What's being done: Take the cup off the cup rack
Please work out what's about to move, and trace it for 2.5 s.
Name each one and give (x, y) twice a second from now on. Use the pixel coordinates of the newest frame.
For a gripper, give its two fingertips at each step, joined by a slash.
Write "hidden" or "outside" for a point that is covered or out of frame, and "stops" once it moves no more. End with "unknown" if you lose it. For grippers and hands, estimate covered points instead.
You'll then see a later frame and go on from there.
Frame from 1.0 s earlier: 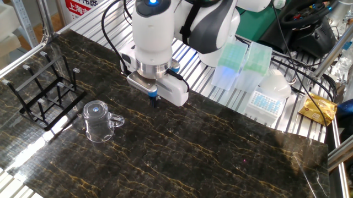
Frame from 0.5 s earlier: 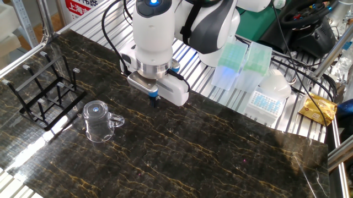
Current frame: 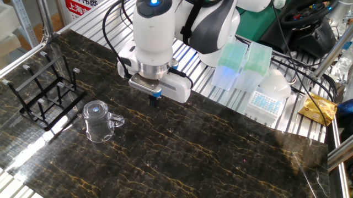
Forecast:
gripper: (154, 105)/(154, 105) (159, 106)/(159, 106) (163, 104)/(163, 104) (165, 100)/(165, 100) (168, 91)/(168, 91) (170, 91)/(170, 91)

